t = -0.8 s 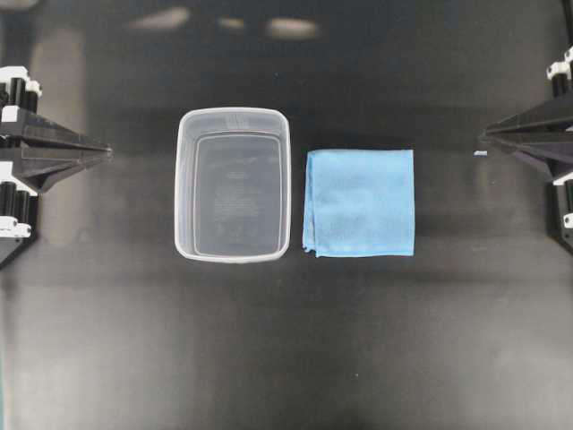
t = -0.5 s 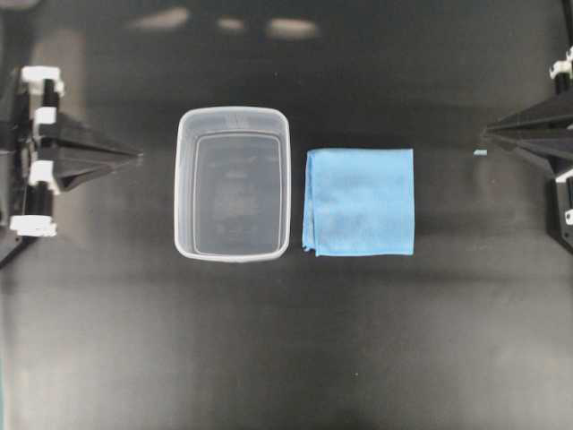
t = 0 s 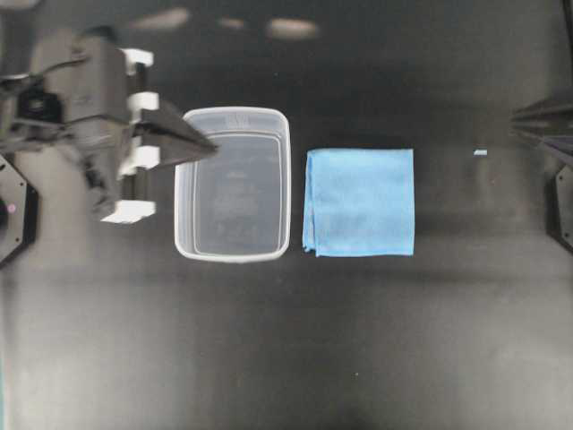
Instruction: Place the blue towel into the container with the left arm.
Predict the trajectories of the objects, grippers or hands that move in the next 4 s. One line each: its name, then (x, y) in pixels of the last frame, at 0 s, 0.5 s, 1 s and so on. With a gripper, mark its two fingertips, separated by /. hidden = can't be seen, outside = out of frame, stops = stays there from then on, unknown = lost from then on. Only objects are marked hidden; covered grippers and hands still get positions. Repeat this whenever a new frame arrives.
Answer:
blue towel: (360, 202) (360, 202) (360, 202) (354, 200) (323, 185) (293, 171) (262, 164) (244, 172) (236, 187)
robot's left gripper: (214, 142)/(214, 149) (282, 122)/(285, 181) (355, 163)/(355, 225) (363, 185)/(363, 239) (364, 212)/(364, 220) (348, 150)/(348, 161) (254, 146)/(255, 156) (238, 158)/(239, 168) (239, 153)/(240, 175)
robot's right gripper: (520, 131)/(521, 104) (530, 156)/(531, 84) (560, 149)/(560, 74) (570, 149)/(569, 73) stops

